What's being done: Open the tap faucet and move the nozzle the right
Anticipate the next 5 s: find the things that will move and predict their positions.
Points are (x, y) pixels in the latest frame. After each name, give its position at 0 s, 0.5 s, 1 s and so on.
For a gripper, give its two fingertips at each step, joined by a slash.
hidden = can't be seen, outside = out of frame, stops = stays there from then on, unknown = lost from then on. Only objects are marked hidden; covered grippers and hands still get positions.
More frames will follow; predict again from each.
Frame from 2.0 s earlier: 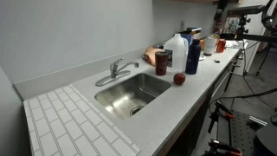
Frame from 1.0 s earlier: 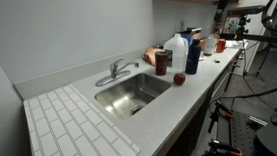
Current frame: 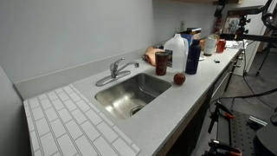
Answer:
gripper: (217, 16)/(217, 15) (217, 16)/(216, 15) (214, 16)/(214, 15) (188, 18)/(188, 17) (172, 18)/(170, 16) (170, 20)/(168, 19) (150, 29)/(143, 31) (137, 36)/(128, 39) (137, 42)/(128, 45) (137, 44)/(127, 47) (139, 51)/(130, 55)

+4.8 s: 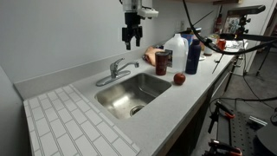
gripper: (138, 46)/(129, 50) (136, 55)/(128, 59) (134, 56)/(125, 61) (134, 56)/(125, 61) (129, 50)/(120, 54) (124, 49)/(115, 53) (120, 45)/(110, 50) (123, 48)/(113, 52) (132, 55)/(122, 59) (137, 63)/(128, 68) (141, 63)/(133, 69)

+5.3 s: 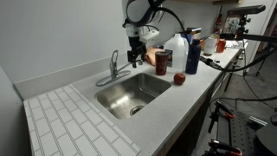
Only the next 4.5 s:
chrome faucet spout: (129, 64) (130, 63) (128, 61) (126, 60) stops
gripper: (143, 61)/(135, 68) (145, 57)/(138, 64) (143, 53)/(137, 61) (140, 51)/(134, 58) (140, 50)/(133, 57) (145, 42)/(137, 49) (147, 31)/(138, 36) (148, 25)/(139, 27) stops

